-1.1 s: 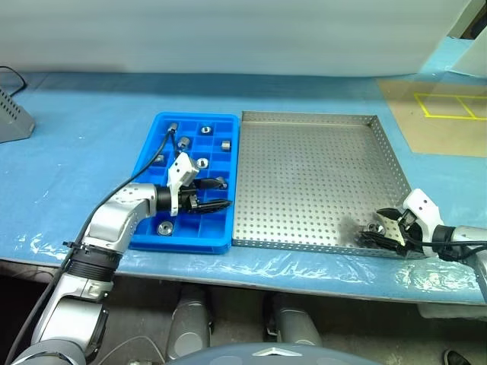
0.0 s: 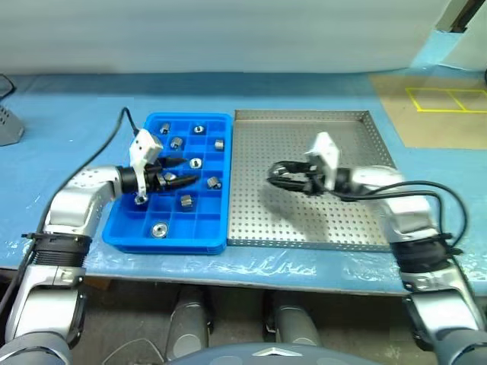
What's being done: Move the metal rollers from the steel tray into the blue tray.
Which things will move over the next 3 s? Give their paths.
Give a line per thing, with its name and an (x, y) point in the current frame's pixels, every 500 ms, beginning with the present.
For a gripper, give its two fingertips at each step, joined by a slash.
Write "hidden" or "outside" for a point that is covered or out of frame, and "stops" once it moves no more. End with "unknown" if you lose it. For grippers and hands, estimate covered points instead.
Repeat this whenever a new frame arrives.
metal roller: (279, 172) (229, 194) (218, 211) (216, 224) (211, 229) (207, 229) (207, 229)
left gripper: (199, 177)/(187, 160) (185, 204)/(177, 179) (188, 218)/(179, 194) (208, 188)/(195, 168) (229, 161)/(213, 147) (238, 155)/(222, 144) (237, 157)/(221, 144)
right gripper: (267, 179)/(273, 164) (219, 205)/(221, 188) (210, 220)/(212, 204) (243, 183)/(252, 169) (277, 151)/(295, 143) (288, 147)/(310, 143) (285, 148)/(306, 143)

